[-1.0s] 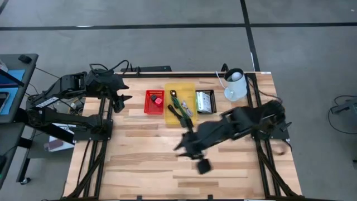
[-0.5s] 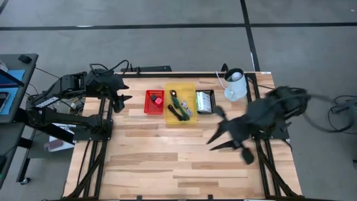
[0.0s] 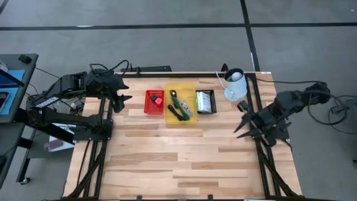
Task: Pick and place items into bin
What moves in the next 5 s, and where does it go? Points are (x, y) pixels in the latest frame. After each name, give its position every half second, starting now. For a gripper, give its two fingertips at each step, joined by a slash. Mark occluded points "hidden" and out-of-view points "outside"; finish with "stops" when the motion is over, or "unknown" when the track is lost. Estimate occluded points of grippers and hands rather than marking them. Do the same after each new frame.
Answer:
robot's left gripper: (129, 88)/(132, 96) (129, 88)/(132, 96) (129, 88)/(132, 96) (129, 88)/(132, 96) (129, 88)/(132, 96) (129, 88)/(132, 96) (111, 91)/(108, 103) (127, 108)/(124, 117) (133, 126)/(128, 135) (138, 125)/(135, 133) (139, 111)/(139, 119)
robot's right gripper: (236, 138)/(233, 133) (242, 142)/(239, 139) (237, 147)/(234, 144) (233, 148)/(231, 145) (228, 145)/(226, 142) stops

